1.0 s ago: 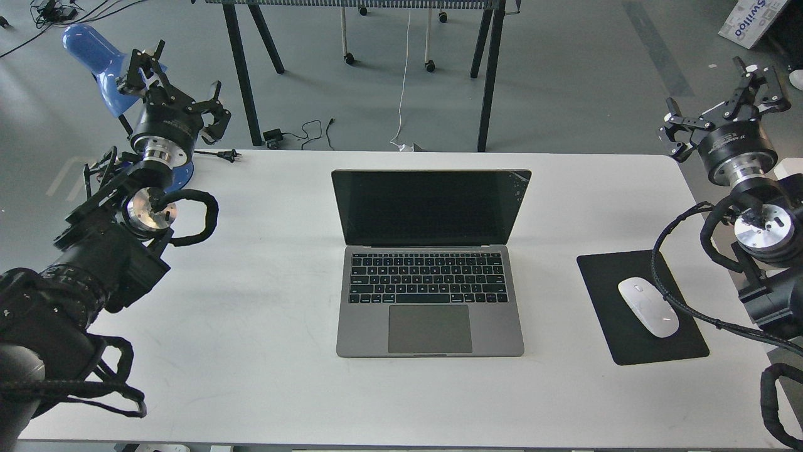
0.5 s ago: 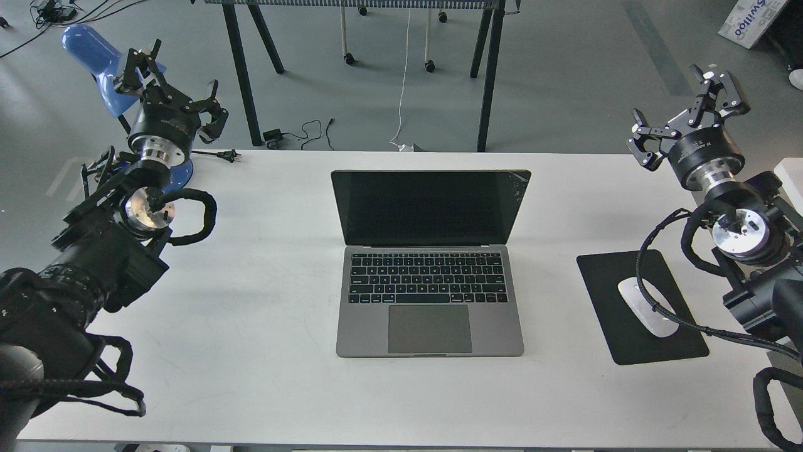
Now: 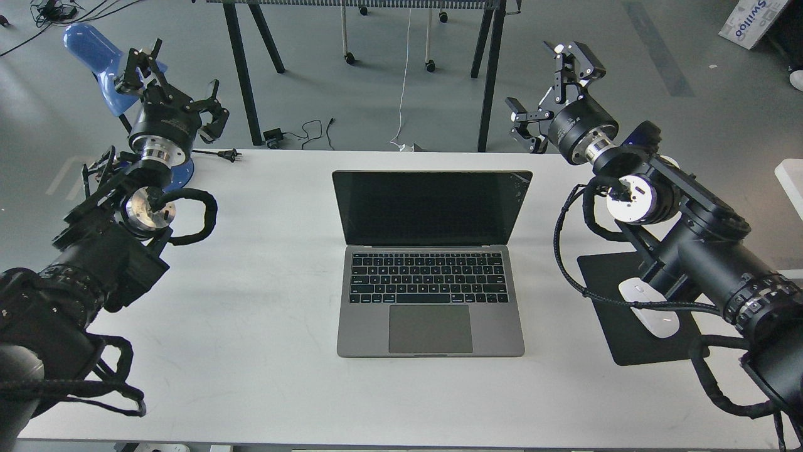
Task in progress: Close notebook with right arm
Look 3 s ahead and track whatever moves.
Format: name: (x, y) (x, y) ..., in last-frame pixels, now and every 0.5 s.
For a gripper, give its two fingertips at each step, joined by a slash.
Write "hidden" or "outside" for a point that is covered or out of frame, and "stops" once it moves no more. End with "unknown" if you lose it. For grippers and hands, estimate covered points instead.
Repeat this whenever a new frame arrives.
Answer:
grey laptop: (430, 262) (430, 283) (430, 299) stops
robot's right gripper: (552, 43)/(517, 94) (521, 87)/(493, 138) (518, 159)/(494, 209) (490, 233)/(481, 281) (484, 256)/(480, 301) (483, 255)/(480, 299) (594, 89)/(557, 137)

